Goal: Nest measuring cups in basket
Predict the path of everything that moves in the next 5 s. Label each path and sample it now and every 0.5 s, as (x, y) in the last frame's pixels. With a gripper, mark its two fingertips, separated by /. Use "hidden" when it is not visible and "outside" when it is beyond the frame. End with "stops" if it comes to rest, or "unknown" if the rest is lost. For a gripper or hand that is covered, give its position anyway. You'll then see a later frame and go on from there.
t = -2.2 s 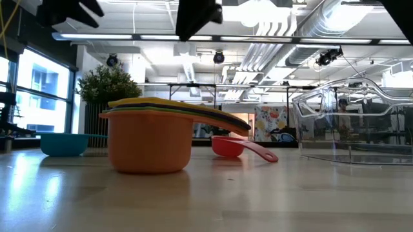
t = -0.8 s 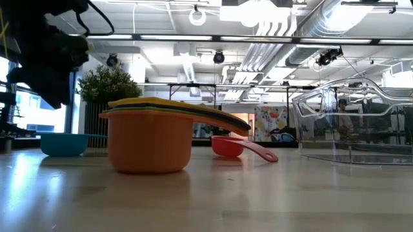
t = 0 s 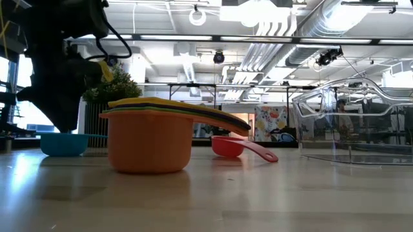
teal measuring cup: (66, 143) (67, 143) (76, 140) (109, 86) (146, 24) (152, 35) (154, 58) (155, 81) (150, 91) (146, 100) (144, 110)
stack of orange, green, dark blue and yellow measuring cups: (158, 133) (158, 133) (158, 133) (158, 133) (158, 133) (157, 134) (156, 134) (154, 134) (146, 134) (141, 134) (138, 134)
robot's left gripper: (68, 130)/(75, 128) (67, 140)/(73, 139) (72, 143)/(72, 143) (120, 89)/(120, 89) (148, 41)/(148, 41) (161, 45)/(161, 44) (157, 88)/(157, 88) (155, 104)/(155, 103) (146, 110)/(146, 109) (139, 110)/(139, 105) (140, 109)/(140, 99)

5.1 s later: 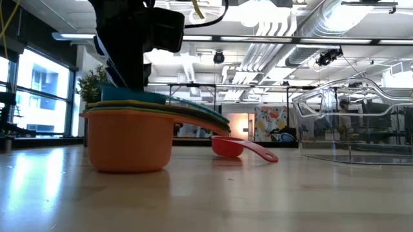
robot's left gripper: (139, 106)/(139, 97) (140, 96)/(139, 86) (147, 45)/(146, 31) (150, 75)/(149, 64) (134, 49)/(132, 38) (122, 18)/(120, 6) (109, 10)/outside stops
robot's right gripper: outside outside outside outside outside outside (200, 14)/(210, 23) (197, 97)/(208, 100) (203, 118)/(213, 119) (209, 84)/(218, 86) (217, 58)/(222, 59)

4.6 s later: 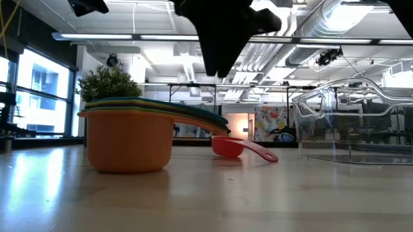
red measuring cup: (236, 147) (236, 147) (236, 147) (236, 147) (236, 147) (236, 147) (236, 147) (236, 147) (237, 147) (230, 131) (213, 92)
robot's left gripper: (107, 11)/outside (108, 12)/(106, 1) (113, 17)/(113, 7) (119, 24)/(120, 16) (121, 30)/(123, 22) (123, 34)/(126, 27) (124, 37)/(128, 31) stops
robot's right gripper: (213, 76)/(221, 77) (218, 53)/(223, 55) (222, 50)/(225, 51) (227, 82)/(229, 82) (228, 100)/(230, 102) (226, 114)/(228, 117) (220, 118)/(222, 121) (228, 142)/(230, 143) (229, 145)/(230, 145) (225, 135)/(225, 135) (203, 87)/(203, 87)

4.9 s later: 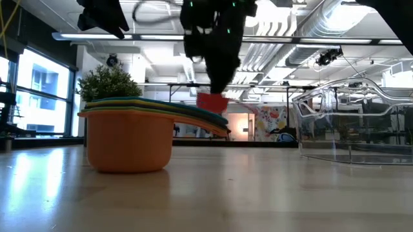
teal measuring cup: (141, 117) (141, 117) (141, 117) (141, 117) (141, 117) (141, 117) (141, 117) (141, 117) (141, 117) (148, 117) (160, 117)
red measuring cup: (218, 104) (190, 43) (181, 25) (180, 31) (184, 40) (190, 50) (210, 28) (221, 23) stops
stack of orange, green, dark blue and yellow measuring cups: (137, 134) (137, 134) (137, 134) (137, 134) (137, 134) (137, 134) (137, 134) (137, 134) (137, 134) (145, 134) (158, 135)
robot's left gripper: (124, 37)/(128, 31) (119, 32)/(121, 23) (106, 11)/outside (106, 11)/outside (109, 14)/(110, 2) (107, 26)/(109, 15) (76, 56)/(77, 46) (79, 93)/(79, 86) (77, 119)/(80, 114) (81, 135)/(85, 130) (104, 142)/(110, 137)
robot's right gripper: (211, 101)/(211, 101) (178, 42)/(178, 42) (164, 16)/(164, 16) (158, 16)/(158, 16) (155, 56)/(155, 56) (174, 48)/(174, 48) (204, 22)/(204, 22) (208, 23)/(208, 23) stops

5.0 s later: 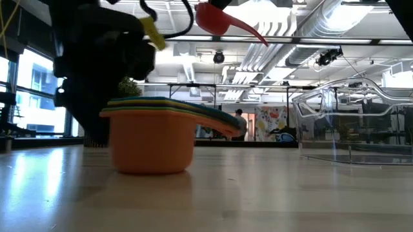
teal measuring cup: (160, 117) (187, 117) stops
red measuring cup: (221, 21) (222, 20) (223, 19) (218, 6) (214, 29) (214, 38) (220, 17) (226, 46) (232, 74) (237, 56) (243, 37)
stack of orange, green, dark blue and yellow measuring cups: (158, 135) (185, 136) stops
robot's left gripper: (104, 142)/(110, 137) (132, 141)/(140, 134) (129, 89)/(134, 81) (125, 16)/(129, 0) outside outside (129, 3)/outside (127, 7)/outside (122, 22)/(130, 9) (114, 63)/(125, 50) (117, 111)/(132, 101)
robot's right gripper: (209, 22)/(209, 22) (209, 23)/(209, 23) (211, 21)/(211, 21) outside (192, 24)/(192, 24) (186, 30)/(186, 30) (185, 19)/(185, 19) (186, 59)/(186, 59) (205, 70)/(205, 70) (221, 57)/(221, 57) (229, 36)/(229, 36)

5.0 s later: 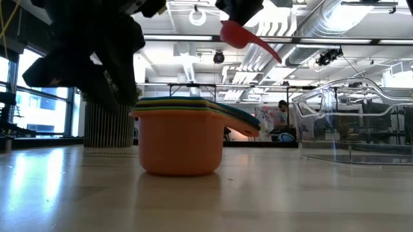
teal measuring cup: (187, 117) (188, 117) (244, 118) (252, 118) (261, 118) (266, 119) stops
red measuring cup: (243, 37) (250, 24) (254, 26) (255, 26) (255, 27) (257, 34) (261, 52) (264, 62) (267, 65) (272, 82) (269, 108)
stack of orange, green, dark blue and yellow measuring cups: (185, 136) (187, 136) (242, 137) (251, 137) (259, 137) (265, 137) stops
robot's left gripper: (117, 111)/(132, 101) (121, 136)/(138, 126) (175, 146)/(191, 134) (185, 124)/(199, 112) (182, 23)/(191, 6) outside outside (155, 0)/outside (155, 0)/outside (154, 1)/outside (153, 3)/outside
robot's right gripper: (229, 36)/(229, 36) (240, 23)/(240, 23) (244, 25)/(244, 25) (246, 19)/(246, 19) outside (230, 34)/(230, 34) (232, 46)/(232, 46) (235, 54)/(235, 54) (240, 72)/(240, 72) (238, 72)/(238, 72) (240, 72)/(228, 71)

